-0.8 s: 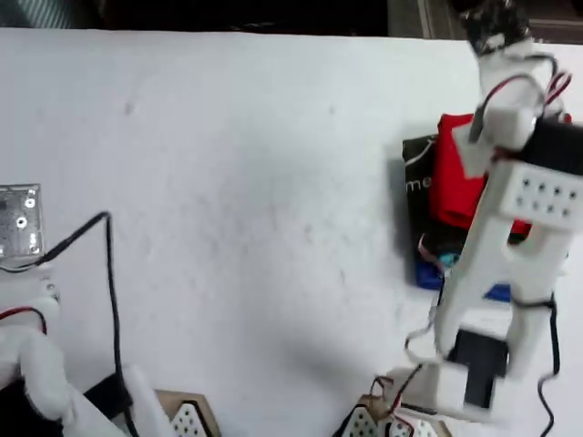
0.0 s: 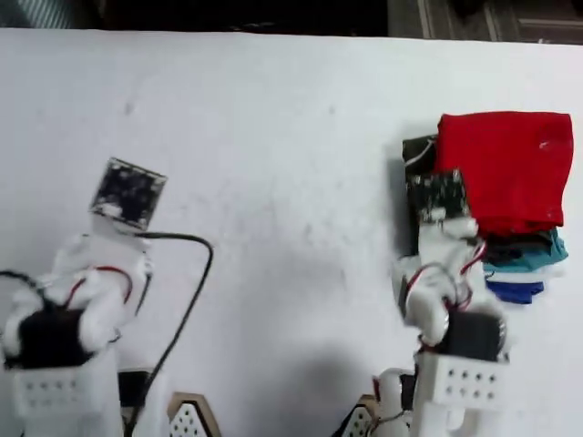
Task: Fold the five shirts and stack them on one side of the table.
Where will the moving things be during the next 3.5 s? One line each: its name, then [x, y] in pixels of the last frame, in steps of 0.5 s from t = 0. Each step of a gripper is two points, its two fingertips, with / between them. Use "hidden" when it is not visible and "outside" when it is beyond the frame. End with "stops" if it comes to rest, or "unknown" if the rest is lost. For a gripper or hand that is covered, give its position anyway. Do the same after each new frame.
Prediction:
left gripper: [117, 297]/[108, 295] [149, 296]/[140, 293] [162, 300]/[153, 298] [166, 309]/[157, 308] [158, 314]/[149, 313] [157, 320]/[148, 319] [157, 324]/[148, 323] [158, 325]/[148, 324]
right gripper: [437, 290]/[427, 291] [401, 325]/[393, 328] [398, 329]/[389, 332] stops

